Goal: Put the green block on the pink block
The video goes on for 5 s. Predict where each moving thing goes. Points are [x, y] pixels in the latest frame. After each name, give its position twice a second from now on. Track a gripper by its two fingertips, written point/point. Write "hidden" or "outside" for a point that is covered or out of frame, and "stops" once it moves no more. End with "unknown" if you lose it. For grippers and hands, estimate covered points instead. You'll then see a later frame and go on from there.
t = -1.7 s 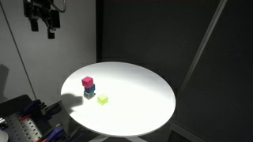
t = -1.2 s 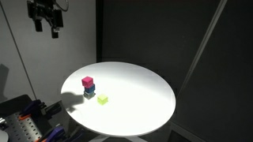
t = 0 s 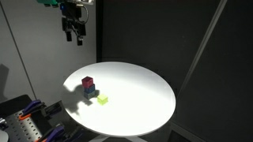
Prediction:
gripper: [79, 46]/[70, 42] [86, 54]/[78, 49] [93, 63]/[84, 58] [98, 67]/[89, 63] [97, 67]/[89, 63] [98, 68]/[90, 63] [102, 69]/[93, 64] [105, 73]/[96, 68] [107, 78]/[99, 73] [107, 84]/[100, 79] [108, 89]/[100, 84]

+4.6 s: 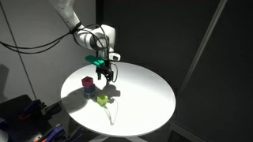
gripper: [107, 85]/[100, 80] [108, 91]/[100, 85] [107, 94]/[99, 89] [107, 95]/[99, 89] [107, 95]/[99, 89] [107, 95]/[100, 90] [107, 98]/[99, 93] [107, 100]/[99, 94] [106, 101]/[99, 95] [106, 102]/[100, 97] [105, 102]/[101, 99]

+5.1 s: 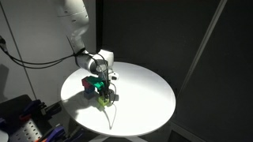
green block: [104, 100] [104, 100] [105, 98] [106, 94] [106, 89] [106, 85] [103, 79] [100, 75] [96, 72] [92, 70] [90, 71]
gripper: [105, 102]/[101, 99] [106, 101]/[102, 98] [106, 98]/[102, 95] [108, 94]/[104, 91] [108, 90]/[104, 87] [108, 85]/[103, 83] [106, 80]/[101, 78] [102, 75]/[97, 73] [98, 71]/[93, 69] [94, 71]/[89, 69] [92, 71]/[86, 69]

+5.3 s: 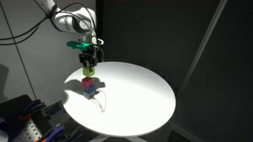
gripper: [91, 72]/[86, 70] [90, 74]/[85, 72] [90, 74]/[85, 73] [90, 75]/[84, 73] [92, 74]/[82, 71] [92, 75]/[83, 72] [93, 73]/[84, 70] [94, 71]/[85, 67] [96, 70]/[87, 67] [95, 70]/[85, 66] [91, 69]/[82, 64]

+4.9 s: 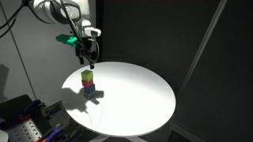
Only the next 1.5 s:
gripper: [92, 69]/[83, 65] [89, 66]/[80, 62] [84, 66]/[74, 61] [83, 66]/[73, 62]

